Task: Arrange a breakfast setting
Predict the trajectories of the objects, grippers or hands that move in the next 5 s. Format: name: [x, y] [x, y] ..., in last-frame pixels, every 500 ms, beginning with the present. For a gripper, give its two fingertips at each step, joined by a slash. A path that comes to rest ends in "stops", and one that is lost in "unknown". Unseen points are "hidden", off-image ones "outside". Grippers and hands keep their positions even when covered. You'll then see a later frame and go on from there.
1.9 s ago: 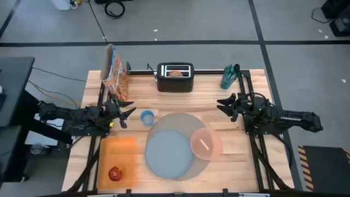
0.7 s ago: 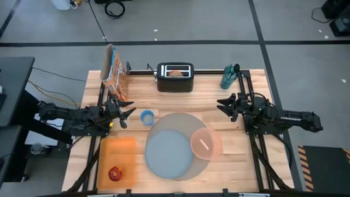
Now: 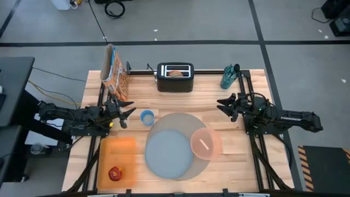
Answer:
robot's left gripper: [134, 102]/[136, 108] [134, 102]/[136, 107] [134, 102]/[136, 107] [131, 99]/[133, 105] [128, 107]/[127, 113] [129, 98]/[130, 104] [112, 119]/[115, 123] [114, 113]/[119, 117] [115, 112]/[119, 115] [113, 103]/[119, 105] [112, 100]/[123, 104]
robot's right gripper: [217, 106]/[217, 101] [217, 106]/[217, 101] [217, 105]/[217, 100] [225, 94]/[225, 89] [231, 86]/[231, 82] [232, 88]/[231, 81] [221, 89]/[222, 82] [220, 92]/[221, 84] [220, 92]/[221, 84] [220, 94]/[221, 85] [219, 97]/[220, 88]

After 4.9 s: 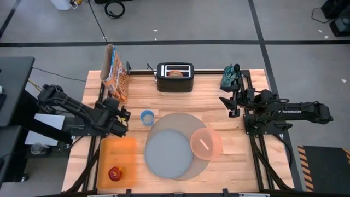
orange Cheerios cereal box: [115, 74] [115, 74] [115, 74] [115, 74] [115, 74] [115, 74] [119, 75] [124, 75] [130, 73] [139, 83] [154, 95]
robot's left gripper: [114, 102]/[124, 106] [112, 95]/[123, 98] [108, 91]/[119, 93] [108, 90]/[118, 92] [110, 93]/[120, 95] [113, 91]/[120, 93] [116, 92]/[118, 92] [121, 90]/[121, 90] [122, 87]/[122, 87] [126, 92]/[126, 92] [138, 101]/[138, 101]
robot's right gripper: [219, 97]/[220, 88] [220, 97]/[221, 88] [220, 98]/[221, 88] [221, 98]/[221, 88] [219, 98]/[219, 89] [219, 98]/[219, 88] [219, 98]/[220, 88] [219, 97]/[220, 87] [216, 98]/[216, 89] [204, 102]/[205, 94] [206, 106]/[208, 99]

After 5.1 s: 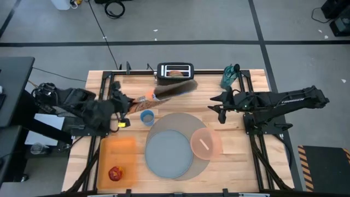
orange Cheerios cereal box: [157, 97] [167, 102] [176, 107] [175, 114] [175, 119] [180, 111] [183, 102] [185, 104] [186, 105] [185, 106] [184, 109]
robot's left gripper: [141, 100]/[141, 100] [149, 103]/[149, 103] [161, 102]/[161, 102] [167, 109]/[167, 109] [169, 116]/[169, 116] [174, 111]/[174, 111] [175, 98]/[175, 98] [177, 102]/[177, 102] [178, 101]/[178, 101] [175, 99]/[173, 104] [170, 96]/[167, 107]
robot's right gripper: [208, 107]/[210, 99] [216, 109]/[218, 102] [217, 106]/[219, 99] [219, 104]/[221, 97] [214, 111]/[216, 105] [216, 113]/[217, 105] [212, 115]/[215, 106] [208, 112]/[211, 104] [206, 108]/[206, 108] stops

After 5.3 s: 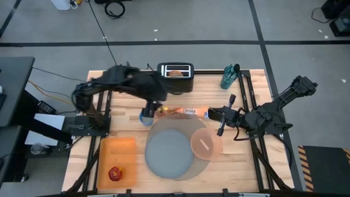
robot's left gripper: [165, 93]/[163, 104] [165, 95]/[164, 107] [158, 103]/[157, 115] [164, 106]/[163, 120] [164, 102]/[163, 116] [164, 104]/[163, 116] [164, 107]/[162, 115] [160, 106]/[158, 115] [159, 108]/[157, 116] stops
robot's right gripper: [207, 109]/[207, 109] [208, 108]/[208, 108] [209, 107]/[209, 107] [208, 105]/[208, 105] [208, 106]/[208, 106] [208, 106]/[208, 106] [208, 106]/[208, 106] [206, 115]/[207, 111] [210, 113]/[213, 106] [211, 114]/[214, 107] [215, 123]/[217, 115]

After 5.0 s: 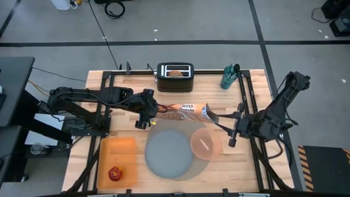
orange Cheerios cereal box: [182, 112] [183, 111] [183, 114] [184, 117] [184, 118] [185, 118] [185, 117] [185, 115] [185, 114] [185, 114] [185, 122]
robot's right gripper: [215, 123]/[217, 115] [209, 121]/[211, 114] [207, 126]/[207, 126] [210, 135]/[210, 135] [212, 136]/[212, 131] [225, 131]/[224, 120] [230, 123]/[229, 112] [232, 117]/[231, 107] [235, 114]/[234, 104] [231, 111]/[232, 102] [223, 119]/[225, 111]

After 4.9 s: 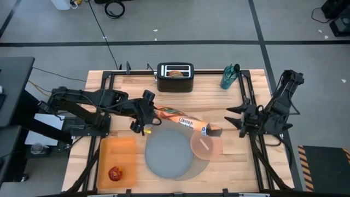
orange Cheerios cereal box: [184, 121] [186, 128] [186, 130] [185, 130] [184, 131] [185, 131] [184, 132] [185, 133] stops
robot's left gripper: [158, 109]/[155, 117] [160, 116]/[156, 124] [160, 116]/[155, 123] [160, 115]/[155, 122] [160, 114]/[155, 121] [162, 115]/[157, 122] [162, 116]/[156, 122] [163, 116]/[157, 122] stops

